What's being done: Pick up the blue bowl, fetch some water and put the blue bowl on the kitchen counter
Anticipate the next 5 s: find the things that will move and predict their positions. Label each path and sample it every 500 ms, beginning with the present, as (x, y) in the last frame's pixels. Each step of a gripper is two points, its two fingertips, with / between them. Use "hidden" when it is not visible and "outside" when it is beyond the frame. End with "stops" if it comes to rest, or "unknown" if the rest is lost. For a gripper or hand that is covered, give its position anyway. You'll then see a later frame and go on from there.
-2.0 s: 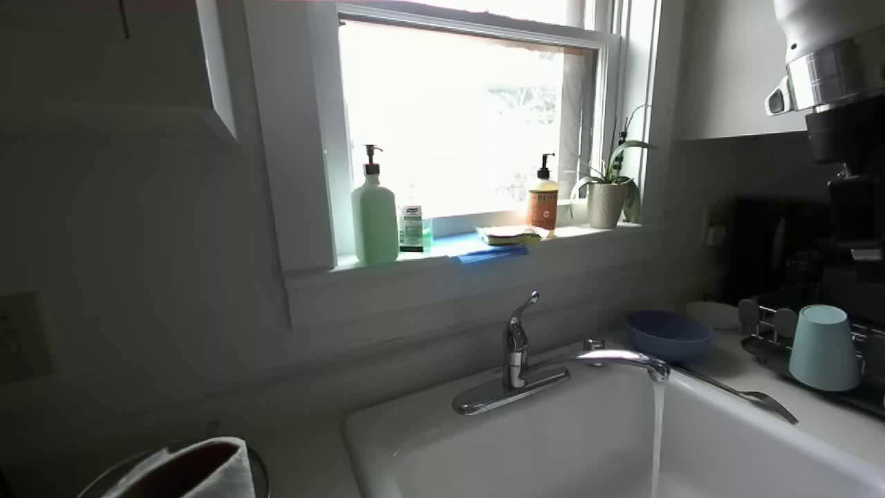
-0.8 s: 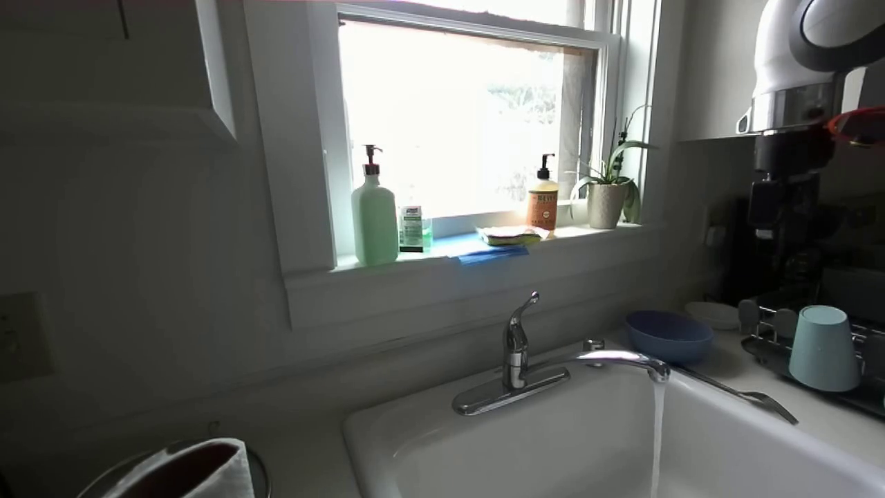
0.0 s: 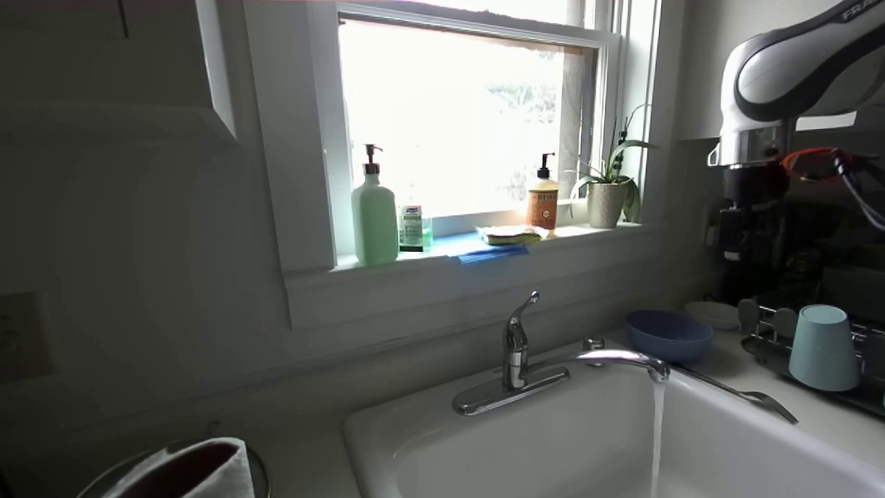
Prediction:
gripper: (762, 264)/(738, 275) (725, 275)/(703, 283) (720, 278)/(701, 288) (707, 289)/(691, 300) (699, 303)/(684, 313) (691, 314)/(680, 321) (690, 321)/(679, 328) (688, 325)/(685, 327) (689, 324)/(689, 325) (687, 313)/(686, 313) (679, 304)/(679, 304)

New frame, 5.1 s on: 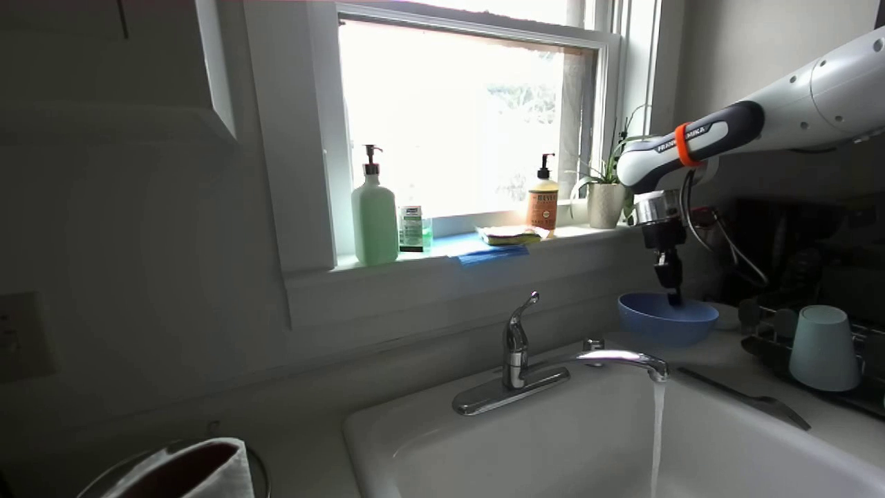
blue bowl: (668, 320) (683, 339) (696, 356) (695, 366) (695, 398) (703, 413) (703, 418) (698, 415) (694, 400) (694, 365) (696, 342)
gripper: (679, 305)/(678, 305) (692, 325)/(692, 325) (706, 336)/(706, 337) (705, 344)/(705, 345) (700, 374)/(700, 374) (706, 383)/(706, 384) (706, 387)/(705, 388) (703, 386)/(703, 387) (699, 372)/(699, 373) (705, 341)/(705, 342) (714, 322)/(713, 322)

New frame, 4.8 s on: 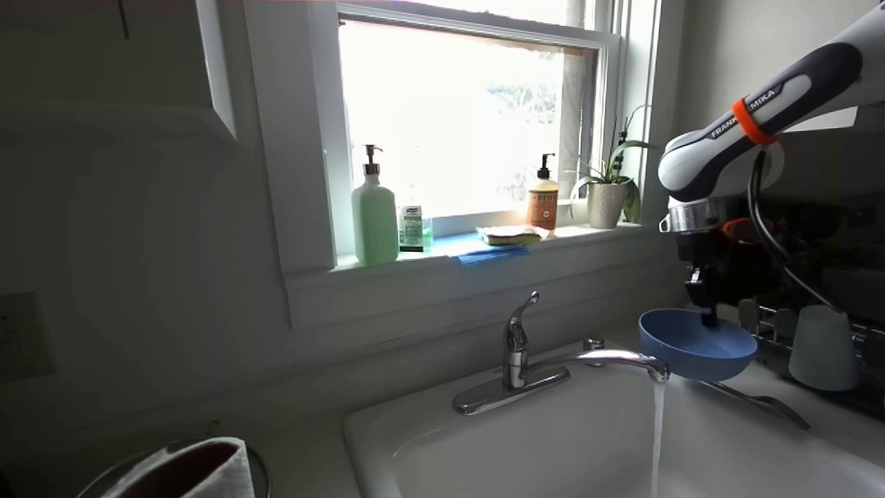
blue bowl: (697, 344) (694, 339) (689, 333) (684, 328) (675, 329) (671, 335) stops
gripper: (712, 326)/(711, 327) (711, 322)/(710, 322) (706, 322)/(705, 322) (707, 314)/(706, 314) (699, 316)/(698, 317) (695, 313)/(686, 316) (698, 297)/(676, 304) (705, 295)/(680, 302) (720, 285)/(694, 290) (743, 270)/(716, 271) (749, 267)/(725, 267)

